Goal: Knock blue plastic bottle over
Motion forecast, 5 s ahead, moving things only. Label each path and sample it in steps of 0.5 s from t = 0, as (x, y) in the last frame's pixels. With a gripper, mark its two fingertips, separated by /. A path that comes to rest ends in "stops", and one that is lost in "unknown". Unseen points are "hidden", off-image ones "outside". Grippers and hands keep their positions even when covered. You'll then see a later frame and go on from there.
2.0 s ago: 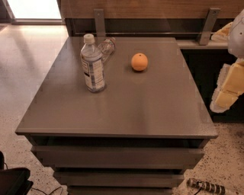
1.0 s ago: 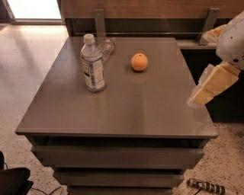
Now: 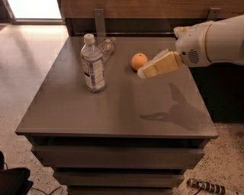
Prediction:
robot gripper with yellow fingers: (140, 74)/(175, 30) (126, 68)/(164, 32) (121, 66)/(161, 32) (111, 72)/(152, 41) (100, 75)/(142, 47) (88, 74)/(129, 45) (79, 75)/(119, 43) (75, 74)/(110, 48) (80, 69)/(102, 55) (81, 67)/(100, 56) (82, 66)/(100, 55)

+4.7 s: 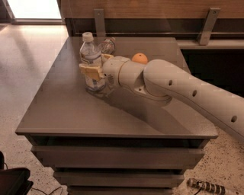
clear plastic bottle with blue and white label: (92, 64) (93, 63) (101, 62) (108, 60) (110, 62) (109, 67) (108, 71) (104, 77) (100, 81) (96, 83) (93, 85)
robot gripper with yellow fingers: (81, 67)/(99, 56) (82, 66)/(100, 55) (89, 65)/(106, 53) (97, 64)/(112, 52) (100, 68)/(113, 55) (100, 74)/(110, 60) (100, 79)/(108, 64) (96, 86)/(104, 70) (93, 90)/(99, 74) (89, 92)/(95, 77) (86, 93)/(92, 78)

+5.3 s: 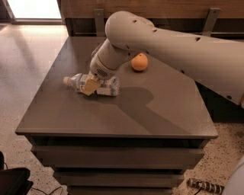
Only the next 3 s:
robot gripper with yellow fingers: (86, 93)/(92, 78) (86, 93)/(92, 78) (85, 94)/(92, 77) (82, 102)/(94, 71) (85, 98)/(99, 64) (92, 89)/(105, 57) (103, 77)/(115, 45)

